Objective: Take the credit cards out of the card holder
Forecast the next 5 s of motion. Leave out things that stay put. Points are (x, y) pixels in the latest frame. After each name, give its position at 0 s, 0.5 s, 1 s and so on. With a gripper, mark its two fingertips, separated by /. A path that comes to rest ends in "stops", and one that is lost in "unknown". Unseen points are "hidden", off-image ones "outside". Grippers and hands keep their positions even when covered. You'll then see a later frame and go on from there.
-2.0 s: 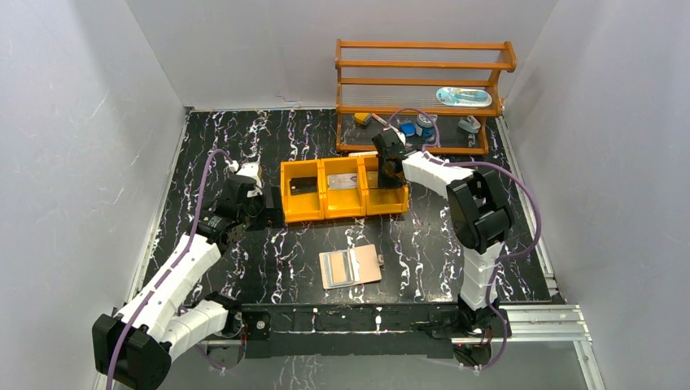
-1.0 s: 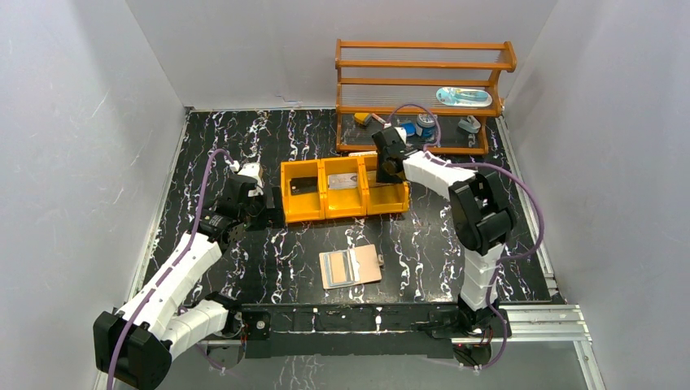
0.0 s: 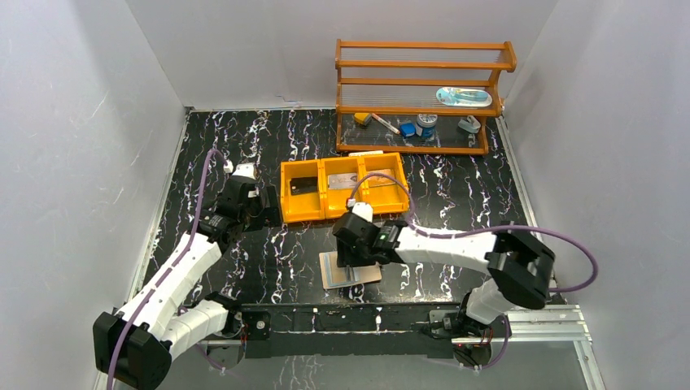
orange credit card: (339, 267) (339, 267) (338, 268) (336, 268) (336, 268) (336, 268) (336, 268) (340, 268) (353, 268) (365, 267) (365, 267)
robot's left gripper: (244, 219)/(277, 215) (244, 219)/(277, 215) (245, 220)/(278, 216) (258, 224)/(290, 220) (297, 240)/(320, 236) (318, 254)/(338, 252) (326, 259)/(342, 255) (336, 266)/(347, 264) (343, 263)/(351, 261) (360, 262)/(369, 261) (344, 256)/(356, 256)
robot's right gripper: (339, 261)/(354, 261) (339, 265)/(353, 264) (346, 264)/(348, 264) (347, 264)/(347, 264) (347, 264)/(347, 264) (347, 264)/(347, 264) (347, 264)/(347, 264) (348, 264)/(348, 264) (353, 256)/(359, 259) (383, 241)/(394, 247) (381, 247)/(389, 251)

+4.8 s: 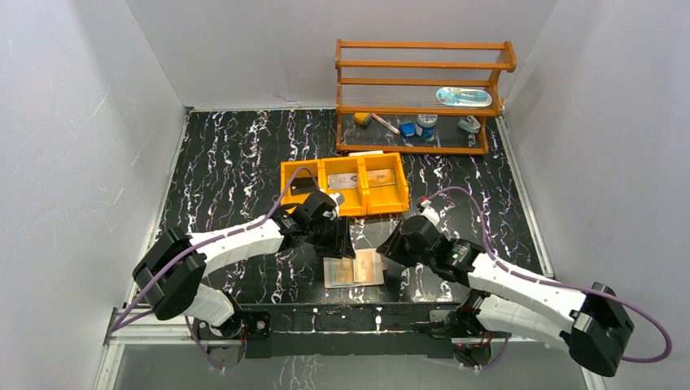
orange credit card: (365, 267) (365, 267) (365, 267) (361, 266) (359, 265) (357, 265) (354, 265) (350, 265) stops
robot's right gripper: (378, 249)/(385, 253) (368, 261)/(374, 263) (375, 267)/(376, 267) (371, 266)/(372, 267) (371, 267)/(371, 267) (370, 267)/(371, 267) (370, 267)/(371, 267) (368, 262)/(372, 264) (359, 264)/(364, 266) (357, 266)/(359, 267) (358, 263)/(367, 267)

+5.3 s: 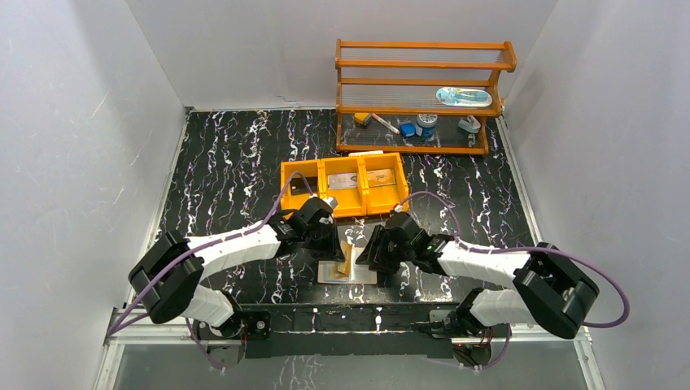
orange credit card: (344, 260) (342, 244) (343, 234) (345, 228) (349, 230) (353, 233) (357, 233) (371, 203) (384, 177) stops
robot's left gripper: (343, 259)/(344, 259) (340, 245)/(341, 245) (332, 226)/(334, 226) (345, 229)/(346, 228) (349, 233)/(350, 232) (352, 235)/(353, 234) (342, 234)/(354, 230) (287, 220)/(317, 218) (262, 220)/(296, 220) (257, 220)/(291, 221) (254, 220)/(289, 220)
robot's right gripper: (357, 260)/(369, 266) (358, 237)/(378, 246) (368, 239)/(382, 248) (357, 226)/(363, 231) (356, 226)/(357, 227) (357, 228)/(357, 229) (361, 230)/(361, 230) (382, 182)/(382, 182) (390, 171)/(390, 171) (383, 165)/(383, 165) (384, 168)/(384, 168)

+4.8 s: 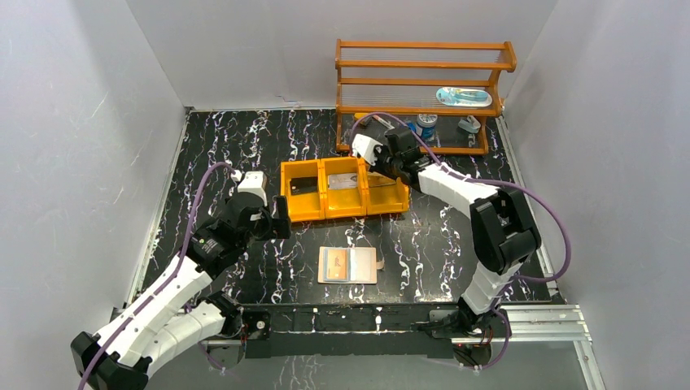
robot's left gripper: (255, 220)/(289, 220) (254, 220)/(288, 220) (255, 220)/(289, 220) (257, 221)/(291, 222) (258, 222)/(292, 223) (261, 222)/(294, 224) (263, 223)/(296, 225) (277, 227)/(306, 228) (312, 241)/(326, 241) (323, 262)/(331, 262) (327, 269)/(332, 270)
robot's right gripper: (383, 164)/(383, 164) (385, 169)/(385, 169) (383, 169)/(384, 169) (383, 177)/(386, 166) (380, 174)/(385, 161) (371, 160)/(386, 152) (363, 226)/(375, 229) (347, 255)/(355, 258) (343, 259)/(349, 262) (345, 263)/(349, 266) (345, 264)/(347, 266)

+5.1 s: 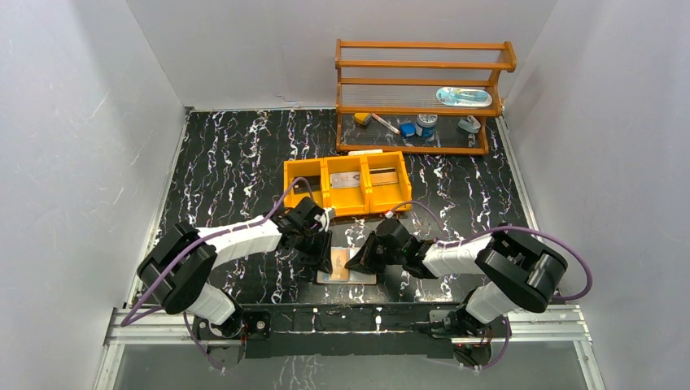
robot's left gripper: (328, 271)/(332, 271) (328, 270)/(332, 270) (328, 270)/(331, 270) (327, 270)/(331, 270) (324, 269)/(329, 269) (332, 253)/(346, 255) (334, 268)/(341, 269) (334, 269)/(337, 270) (333, 268)/(336, 269) (338, 253)/(348, 254) (336, 269)/(341, 270)

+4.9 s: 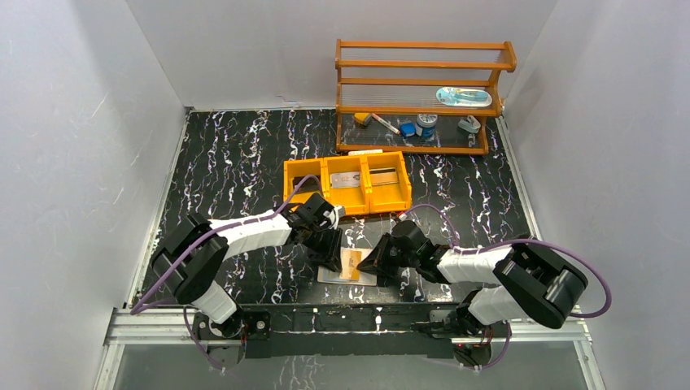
orange credit card: (350, 266) (352, 265) (352, 265) (354, 265) (355, 265) (359, 263) (365, 260) (372, 237) (377, 204) (381, 179) (381, 180)
robot's left gripper: (335, 269)/(341, 270) (336, 269)/(340, 270) (333, 267)/(338, 268) (342, 259)/(351, 260) (342, 266)/(348, 267) (342, 266)/(347, 267) (335, 263)/(345, 264) (301, 234)/(330, 238) (248, 222)/(281, 216) (255, 221)/(287, 218) (255, 221)/(287, 218)
robot's right gripper: (359, 266)/(359, 266) (355, 264)/(357, 266) (358, 263)/(358, 263) (360, 265)/(360, 265) (358, 263)/(360, 266) (358, 262)/(358, 262) (371, 258)/(371, 258) (383, 230)/(383, 230) (402, 190)/(402, 190) (391, 181)/(391, 181) (389, 176)/(389, 176)

